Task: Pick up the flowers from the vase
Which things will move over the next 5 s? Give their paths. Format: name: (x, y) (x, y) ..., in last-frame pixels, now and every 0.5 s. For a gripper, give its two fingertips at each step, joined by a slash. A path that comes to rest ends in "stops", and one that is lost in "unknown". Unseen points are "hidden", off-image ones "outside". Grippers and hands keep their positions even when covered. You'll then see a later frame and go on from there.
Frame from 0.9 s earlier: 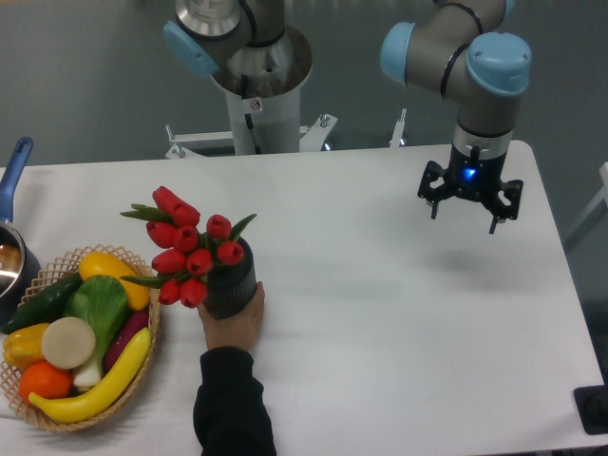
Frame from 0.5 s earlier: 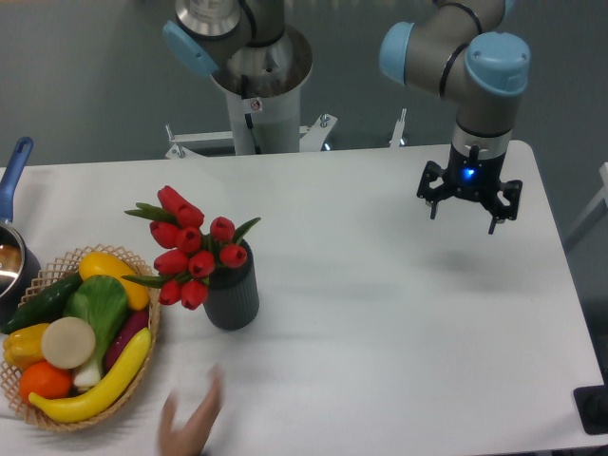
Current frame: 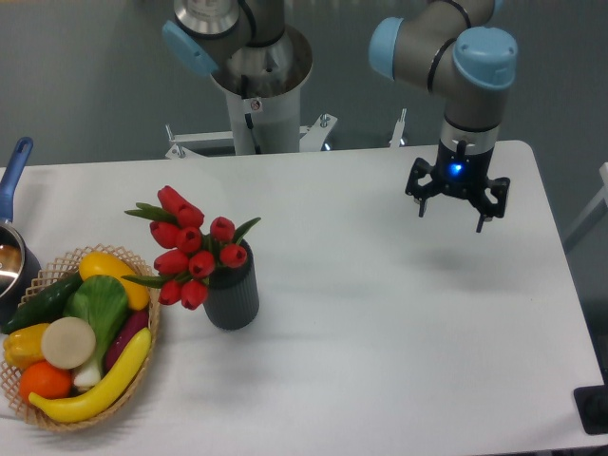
red tulip bouquet: (193, 249) (193, 249) (193, 249) (193, 249) (193, 249) (193, 249) (193, 249) (188, 249) (196, 235) (214, 212) (240, 188)
gripper: (476, 226)/(423, 213) (443, 228)/(391, 212) (407, 232)/(354, 212) (333, 246)/(285, 217) (272, 247)/(229, 209) (250, 267)/(211, 225) (222, 280)/(189, 239) (198, 263)/(197, 263) (198, 251)/(198, 251) (212, 235)/(212, 235) (230, 213)/(230, 213)

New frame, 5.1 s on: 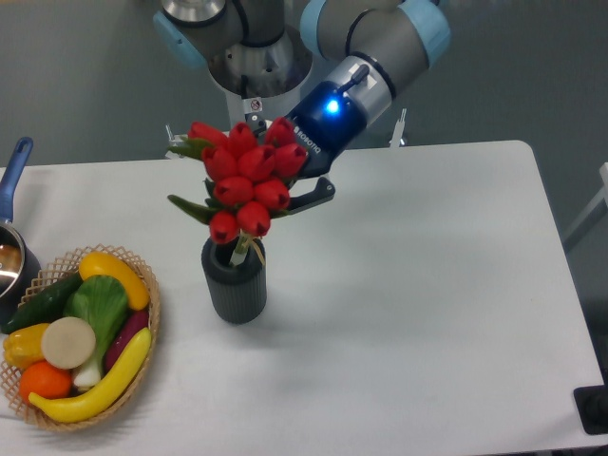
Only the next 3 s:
red tulip bouquet: (243, 185) (300, 164) (360, 155) (430, 184) (501, 213) (506, 218) (511, 224)
gripper: (234, 212)/(234, 211) (268, 188)/(268, 188) (346, 176)/(344, 174) (440, 212)/(438, 211) (492, 230)/(490, 230) (501, 225)/(499, 225) (515, 214)/(512, 214)

